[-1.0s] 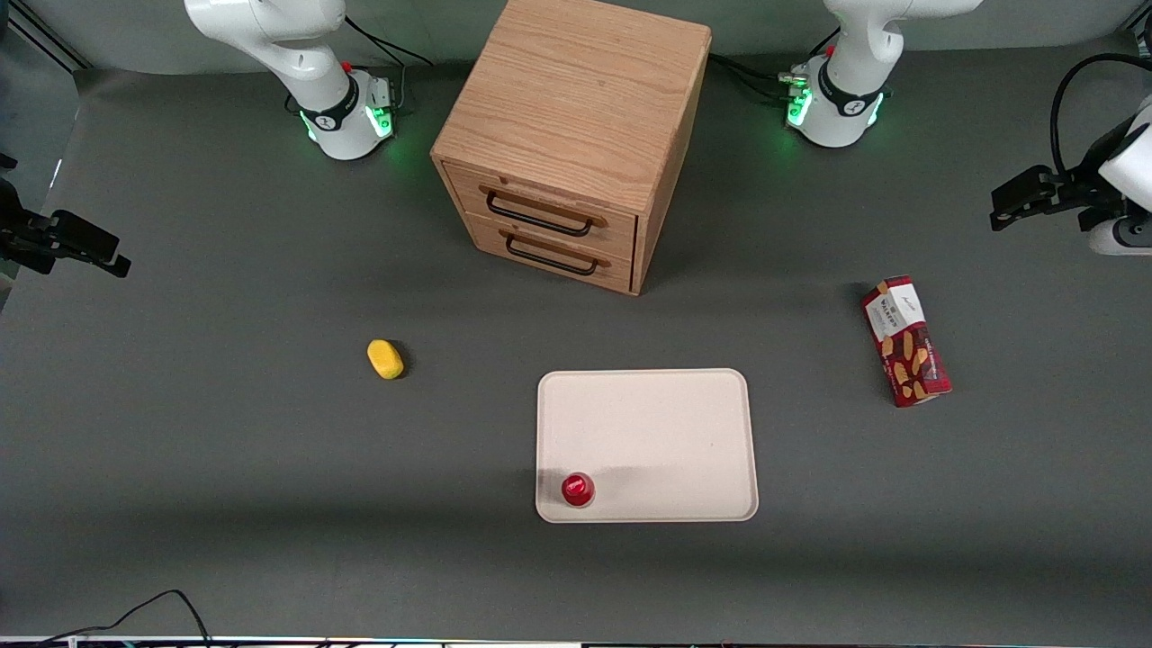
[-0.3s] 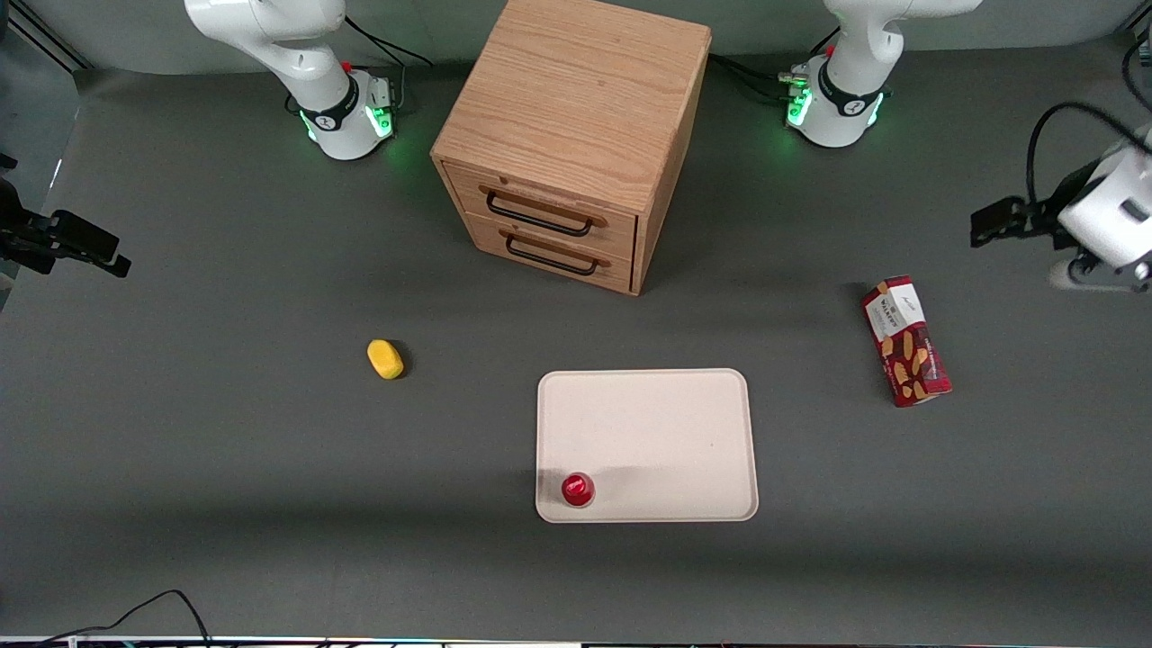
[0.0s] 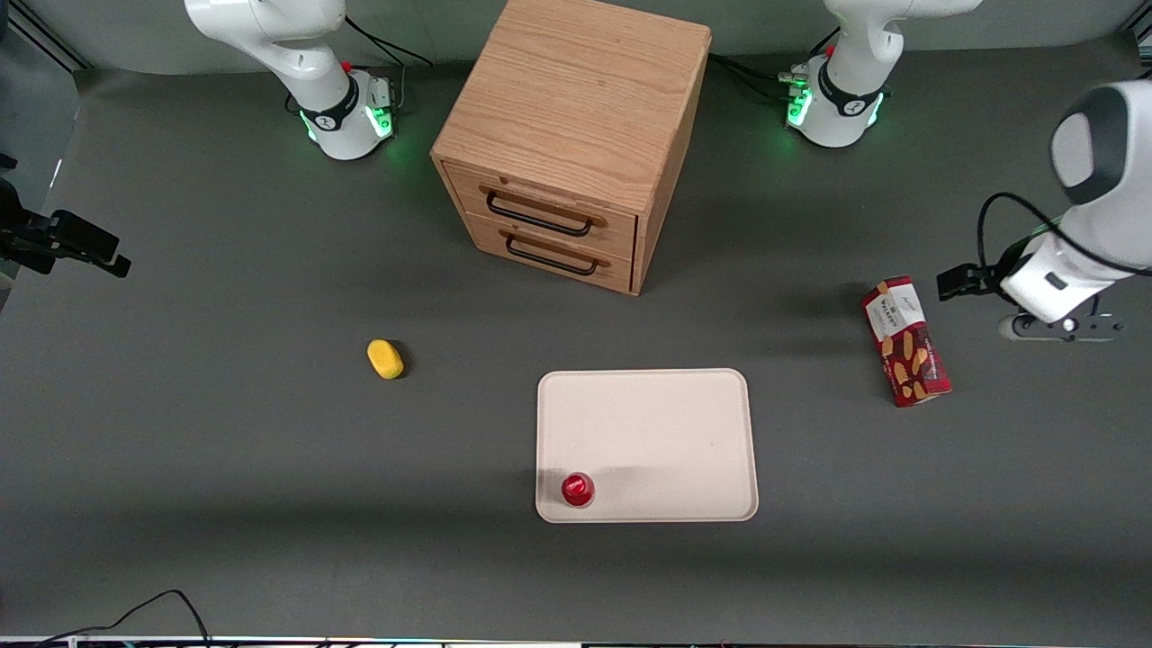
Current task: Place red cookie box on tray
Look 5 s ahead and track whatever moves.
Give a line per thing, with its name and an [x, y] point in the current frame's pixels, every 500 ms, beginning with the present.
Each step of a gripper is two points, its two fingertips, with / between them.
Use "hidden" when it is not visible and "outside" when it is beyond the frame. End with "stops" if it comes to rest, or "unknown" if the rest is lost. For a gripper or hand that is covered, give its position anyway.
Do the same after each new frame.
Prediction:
red cookie box: [905, 342] [905, 342] [905, 342] [899, 335] [882, 289] [758, 333] [718, 430] stops
gripper: [944, 294]/[1006, 294] [895, 329]/[948, 329] [889, 346]/[929, 346] [904, 341]/[909, 341] [888, 298]/[891, 297] [757, 347]/[760, 346] [731, 436]/[733, 435] [723, 441]/[725, 440] [711, 446]/[722, 441] [730, 402]/[785, 392] [888, 300]/[960, 304]

